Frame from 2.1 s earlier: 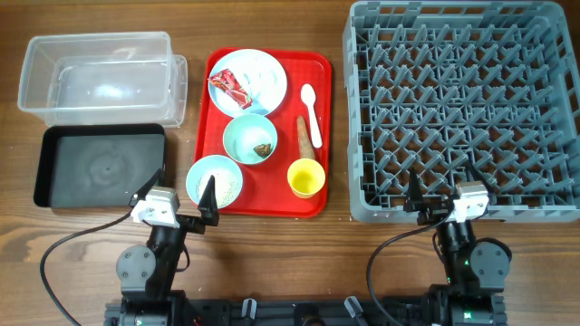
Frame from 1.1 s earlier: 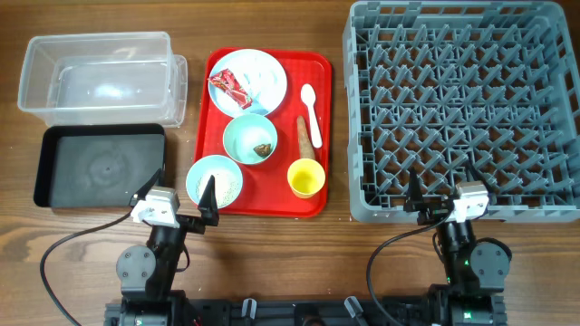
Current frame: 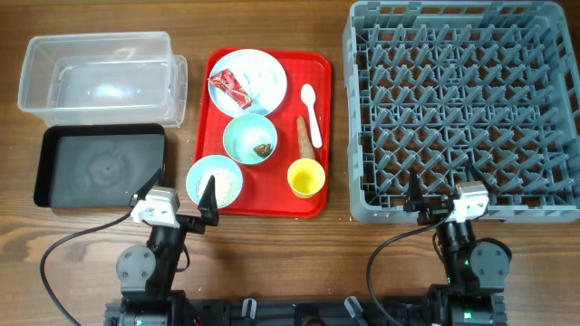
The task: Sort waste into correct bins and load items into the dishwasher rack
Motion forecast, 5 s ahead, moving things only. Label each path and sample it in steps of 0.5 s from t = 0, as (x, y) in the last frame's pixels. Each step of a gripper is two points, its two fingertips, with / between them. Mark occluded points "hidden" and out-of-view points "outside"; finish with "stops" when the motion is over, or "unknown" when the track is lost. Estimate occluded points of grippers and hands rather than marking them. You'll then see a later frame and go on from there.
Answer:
robot's left gripper: (163, 170)/(211, 176) (163, 170)/(211, 176) (163, 164)/(211, 172) (168, 105)/(212, 100) (178, 54)/(223, 61) (174, 39)/(221, 51) (175, 43)/(221, 53) (185, 11)/(232, 34) (208, 26)/(248, 45) (203, 25)/(244, 38) (211, 56)/(253, 67)

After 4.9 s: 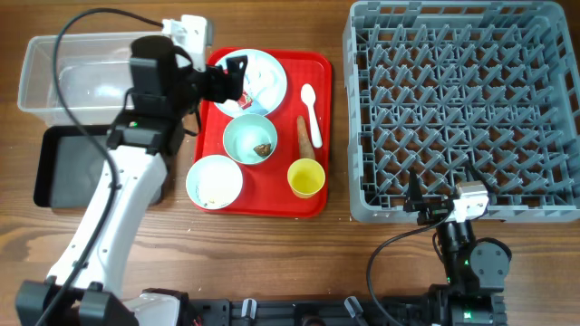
red wrapper: (230, 88) hidden (230, 88) (230, 88) (230, 89) (231, 86) (231, 86) (228, 89) (230, 91) (127, 76) (128, 87)
crumpled white napkin: (249, 77) hidden hidden (249, 77) (249, 77) hidden (122, 81) (117, 84) stops
robot's left gripper: (203, 50)/(244, 58) (235, 75)/(275, 90) (233, 65)/(273, 66) (232, 74)/(268, 67) (253, 79)/(253, 79) (185, 32)/(186, 32) (110, 56)/(148, 39) (222, 74)/(256, 82) (241, 84)/(241, 84) (112, 58)/(131, 50) (210, 46)/(249, 55)
robot's right gripper: (413, 167)/(465, 161) (418, 163)/(473, 156) (411, 81)/(463, 68) (372, 93)/(402, 87) (392, 102)/(426, 104) (428, 100)/(462, 106) (428, 100)/(463, 107) (426, 100)/(464, 107) (426, 100)/(464, 107) (424, 101)/(461, 109) (422, 101)/(458, 110)

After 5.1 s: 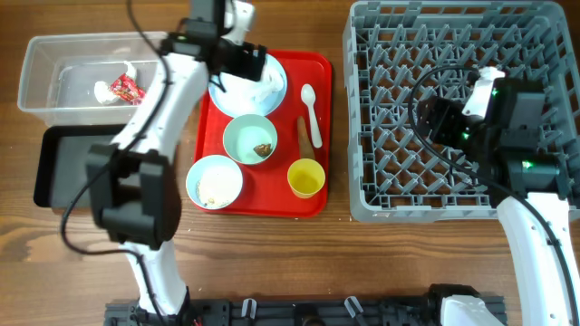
crumpled white napkin: (264, 81) (264, 81) (264, 81) (264, 81) (264, 81) (264, 81) hidden hidden hidden hidden (150, 102)
robot's left gripper: (229, 51)/(267, 63) (258, 84)/(287, 99) (266, 86)/(292, 96) (255, 74)/(277, 70) (263, 77)/(281, 77) (261, 76)/(261, 76) (248, 61)/(277, 69) (255, 78)/(275, 86) (245, 69)/(245, 69) (123, 91)/(144, 81) (160, 112)/(194, 103)
robot's right gripper: (420, 106)/(457, 116) (418, 118)/(454, 131) (418, 118)/(454, 132) (418, 118)/(454, 132) (417, 119)/(453, 134) (417, 112)/(453, 126) stops

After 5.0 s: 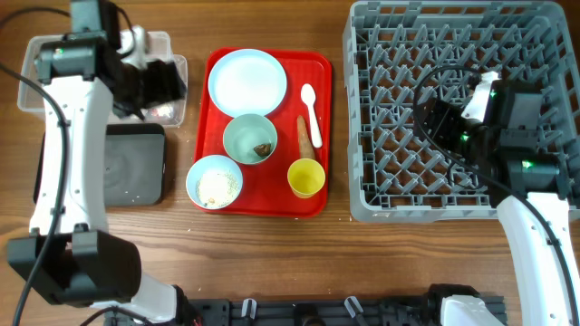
light blue bowl: (214, 182) (214, 182) (213, 183) (211, 186) (209, 183) (174, 166) (130, 150) (108, 140) (133, 147) (198, 169) (218, 183)
white rice: (217, 187) (217, 187) (215, 188) (212, 191) (211, 189) (171, 173) (130, 166) (118, 172) (112, 174) stops
robot's left gripper: (150, 101)/(186, 90) (226, 185)/(252, 185) (237, 191)/(243, 191) (238, 190)/(241, 190) (234, 192)/(234, 192) (203, 152)/(203, 152) (122, 141)/(122, 141) (82, 127)/(82, 127) (90, 127)/(90, 127) (205, 157)/(205, 157) (243, 178)/(243, 178)

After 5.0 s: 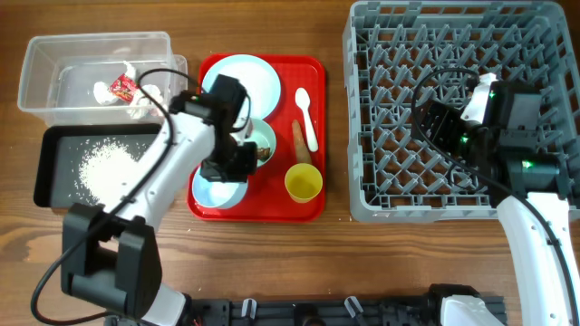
light blue bowl: (219, 184) (235, 190) (235, 190) (235, 190) (235, 190) (235, 190) (240, 190) (247, 191) (254, 191) stops
mint green bowl: (249, 143) (251, 141) (252, 141) (251, 138) (251, 138) (196, 131) (187, 138) (204, 144) (220, 149) stops
brown food scrap: (262, 154) (264, 152) (265, 152) hidden hidden (193, 137) (151, 150) (129, 163) (107, 176) stops
robot's left gripper: (244, 179)/(245, 179) (249, 124)/(273, 127) (280, 143)/(284, 145) (283, 142)/(283, 142) (283, 142)/(283, 142) (212, 119)/(212, 119) (96, 136)/(96, 136) (153, 112)/(153, 112) (247, 147)/(247, 147) (274, 146)/(297, 152) (297, 176)/(297, 176)

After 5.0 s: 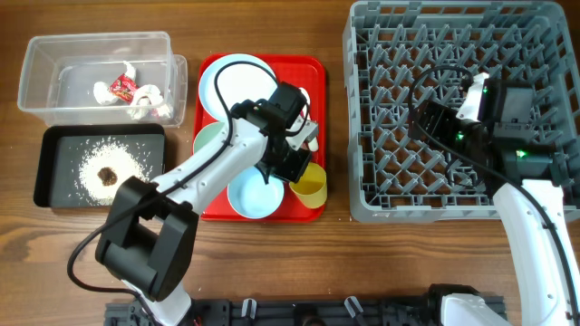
yellow cup: (308, 185) (298, 106) (296, 106) (304, 104) (374, 116) (403, 178) (412, 190) stops
brownish carrot: hidden (302, 146) (302, 146) (302, 146) (302, 146) (302, 146) (301, 146) (299, 146) (293, 144) (247, 134) (85, 146)
robot's left gripper: (297, 176)/(297, 176) (283, 102)/(284, 102) (285, 102)/(285, 102) (288, 103)/(289, 104) (237, 118)/(257, 118) (237, 120)/(256, 119) (284, 119)/(309, 124) (293, 143)/(305, 147) (293, 148)/(302, 150) (262, 104)/(268, 105) (96, 154)/(98, 149)
robot's right gripper: (411, 114)/(452, 129) (345, 103)/(363, 78) (306, 133)/(304, 100) (309, 120)/(309, 96) (403, 109)/(429, 119) (406, 165)/(437, 174) (405, 125)/(453, 137) (405, 122)/(453, 132) (405, 122)/(453, 132) (405, 123)/(453, 131) (404, 106)/(451, 115)

